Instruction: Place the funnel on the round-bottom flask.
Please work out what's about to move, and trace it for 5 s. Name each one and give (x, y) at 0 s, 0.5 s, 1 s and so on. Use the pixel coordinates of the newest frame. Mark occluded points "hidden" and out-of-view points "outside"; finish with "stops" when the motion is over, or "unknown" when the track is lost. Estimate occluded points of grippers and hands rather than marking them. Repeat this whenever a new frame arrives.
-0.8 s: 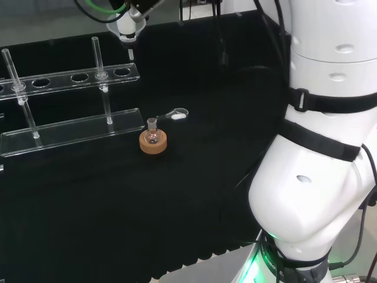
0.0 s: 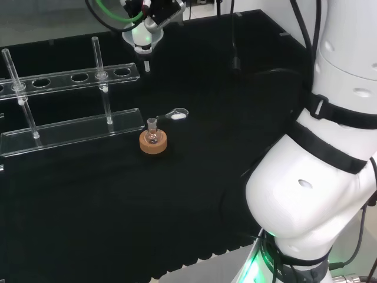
translucent plastic funnel: (144, 44) (148, 68) (142, 86) (144, 89) (147, 92) (147, 96) (147, 98) (148, 100) (148, 104) (149, 105) (149, 107)
robot's hand: (144, 41) (149, 66) (143, 85) (147, 93) (149, 91) (147, 93) (148, 96) (148, 99) (148, 103) (149, 104) (150, 107)

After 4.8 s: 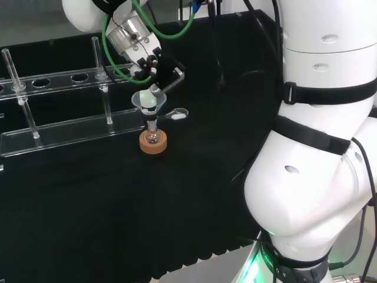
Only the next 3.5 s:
robot's hand: (149, 106) (150, 107) (152, 104) (151, 103) (153, 100) (148, 98) (149, 82) unknown

